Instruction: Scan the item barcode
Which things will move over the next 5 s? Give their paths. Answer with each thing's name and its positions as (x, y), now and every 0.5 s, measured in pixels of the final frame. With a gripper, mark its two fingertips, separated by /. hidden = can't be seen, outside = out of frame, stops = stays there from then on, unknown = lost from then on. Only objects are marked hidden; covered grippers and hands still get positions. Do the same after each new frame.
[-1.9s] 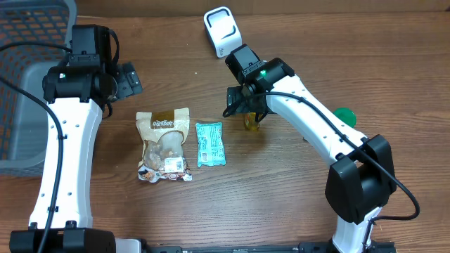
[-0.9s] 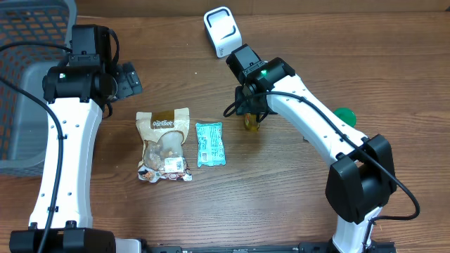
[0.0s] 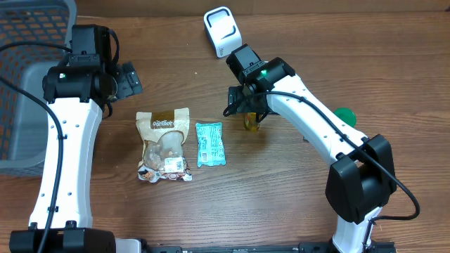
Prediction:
bottle of yellow liquid: (253, 115) (253, 115) (253, 115) (254, 116) (253, 116) (247, 117) (237, 121) (231, 125) stops
robot's right gripper: (238, 107)/(272, 107) (238, 107)/(272, 107) (244, 107)/(266, 107) (247, 111)/(265, 111) (251, 111)/(262, 112) (257, 96)/(268, 98) (240, 115)/(248, 115) (238, 116)/(244, 116) stops

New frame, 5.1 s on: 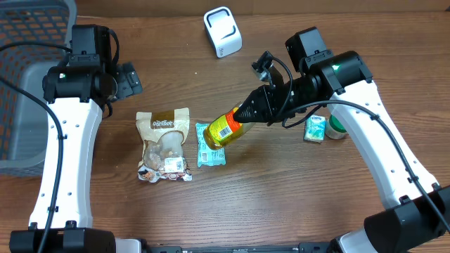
bottle of yellow liquid: (231, 126) (231, 126) (231, 126) (233, 131) (237, 134) (244, 137) (250, 134) (255, 129) (261, 127) (266, 126) (267, 122)
robot's right gripper: (239, 118)/(245, 118) (239, 118)/(245, 118) (238, 118)/(245, 118) (239, 119)/(245, 118) (250, 132)/(255, 133) (256, 130)/(260, 130) (255, 127)/(259, 127) (253, 120)/(261, 120) (263, 120)/(272, 120) (266, 118)/(276, 117) (267, 116)/(276, 116)

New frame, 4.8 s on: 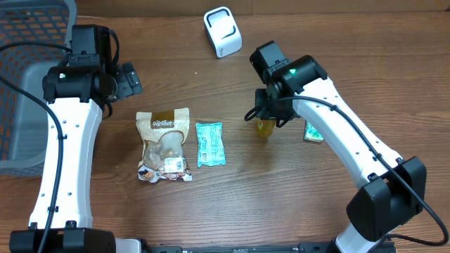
bottle of yellow liquid: (267, 122) (267, 123) (266, 124) (266, 124) (266, 124) (266, 124) (265, 123) (261, 96) (255, 67) (244, 28) (236, 8)
robot's right gripper: (267, 114)/(276, 114) (265, 117)/(275, 117) (265, 118)/(274, 118) (262, 119)/(279, 119) (262, 119)/(280, 119) (263, 119)/(278, 119) (263, 118)/(276, 118) (256, 86)/(267, 86) (256, 63)/(268, 62) (243, 23)/(254, 17) (231, 16)/(239, 8)

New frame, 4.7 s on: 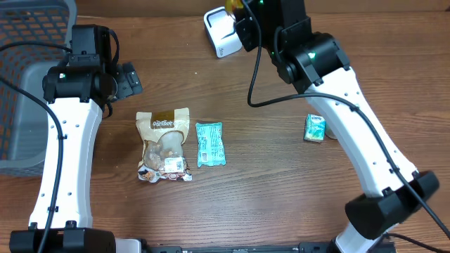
bottle of yellow liquid: (239, 9) (235, 7) (230, 6) (226, 4) (225, 8) (225, 15) (246, 36) (266, 58) (290, 79) (308, 92) (313, 97)
robot's right gripper: (239, 12)/(250, 4) (229, 20)/(236, 11) (227, 15)/(233, 6) (222, 13)/(227, 5) (221, 18)/(226, 10) (221, 22)/(227, 14) (223, 18)/(230, 12) (246, 31)/(256, 27) (292, 74)/(303, 74) (313, 89)/(323, 91) (301, 91)/(334, 98)

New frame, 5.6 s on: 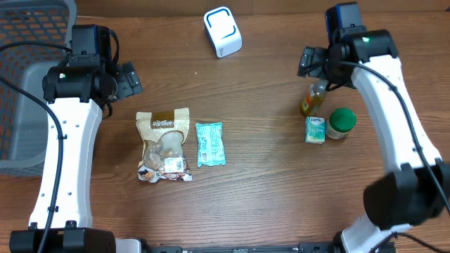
robot's right gripper: (304, 69)/(340, 77) (283, 68)/(322, 71) (246, 82)/(283, 81) (237, 90)/(267, 89) (221, 114)/(234, 112) (193, 132)/(196, 131) (193, 135)/(195, 134) (192, 135)/(195, 134) (191, 136)/(197, 134) (190, 134)/(195, 132) (191, 131)/(191, 131)

